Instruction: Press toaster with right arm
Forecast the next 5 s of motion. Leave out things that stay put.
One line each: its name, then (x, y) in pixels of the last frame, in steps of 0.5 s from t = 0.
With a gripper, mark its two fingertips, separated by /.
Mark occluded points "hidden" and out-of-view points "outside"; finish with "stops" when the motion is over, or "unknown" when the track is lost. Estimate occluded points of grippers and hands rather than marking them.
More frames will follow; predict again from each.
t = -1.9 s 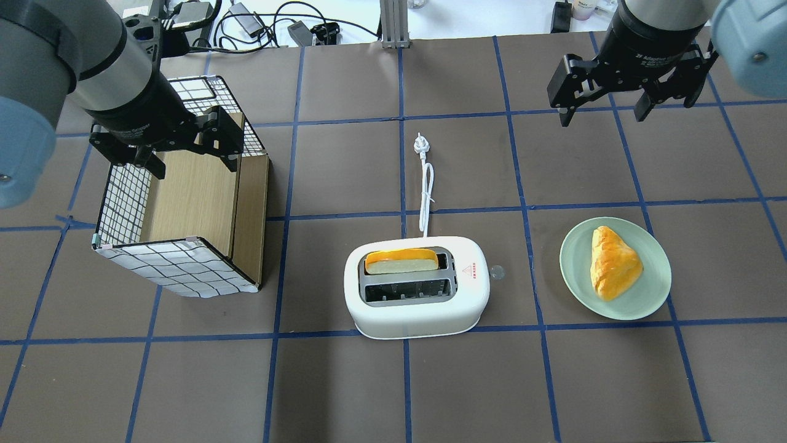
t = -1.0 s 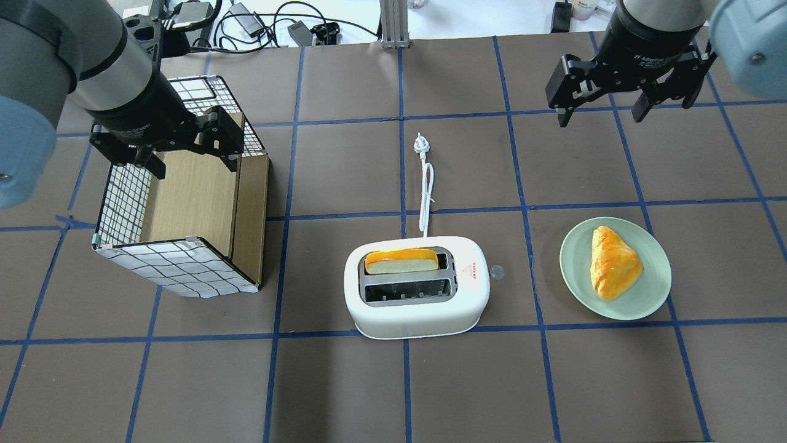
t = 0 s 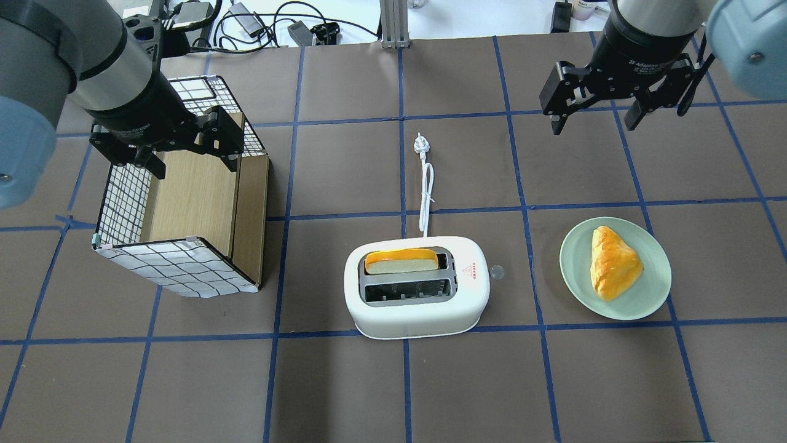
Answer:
robot's right gripper: (558, 129)/(626, 125) (530, 177)/(595, 180) (526, 215)/(582, 219) (528, 241)/(563, 245) (516, 250)/(516, 250) (513, 252)/(513, 252) (512, 253)/(512, 253) (501, 252)/(501, 252) (500, 264)/(500, 264) (499, 271)/(499, 271) (499, 274)/(499, 274)

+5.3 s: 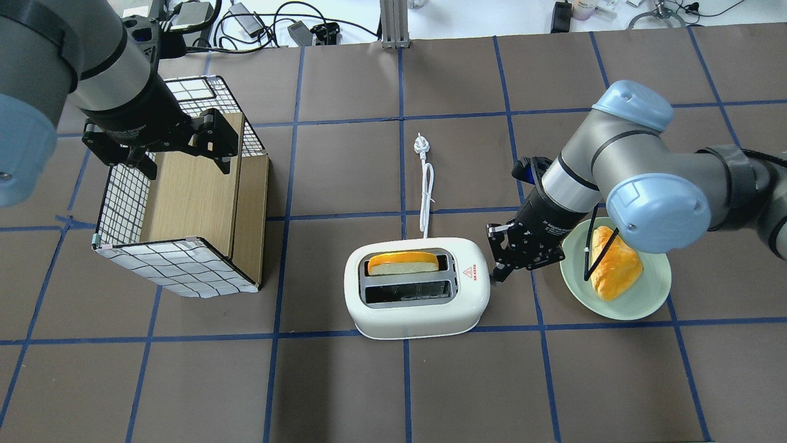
robot's right gripper: (499, 276)/(499, 277) (497, 281)/(498, 281) (496, 284)/(496, 284) (502, 274)/(502, 274) (516, 232)/(516, 232) (553, 171)/(553, 171) (574, 121)/(592, 122) (556, 94)/(617, 92) (555, 99)/(621, 97) (565, 102)/(631, 93) (572, 112)/(640, 104)

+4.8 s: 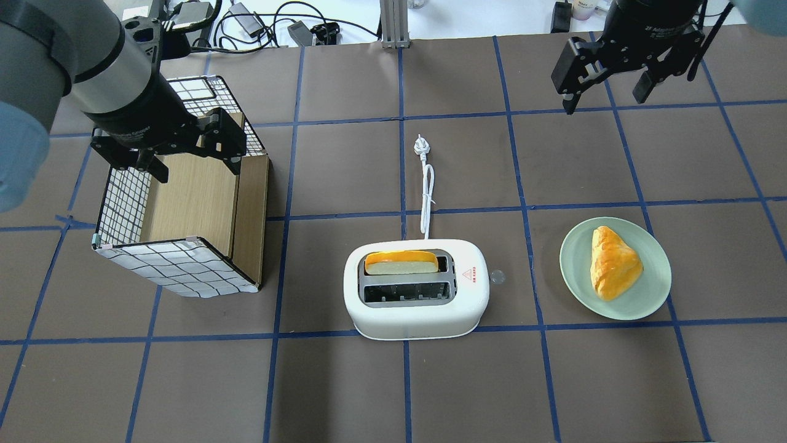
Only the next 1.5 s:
robot's right gripper: (571, 110)/(638, 100) (567, 116)/(636, 112) (562, 124)/(628, 117) (560, 119)/(626, 111)

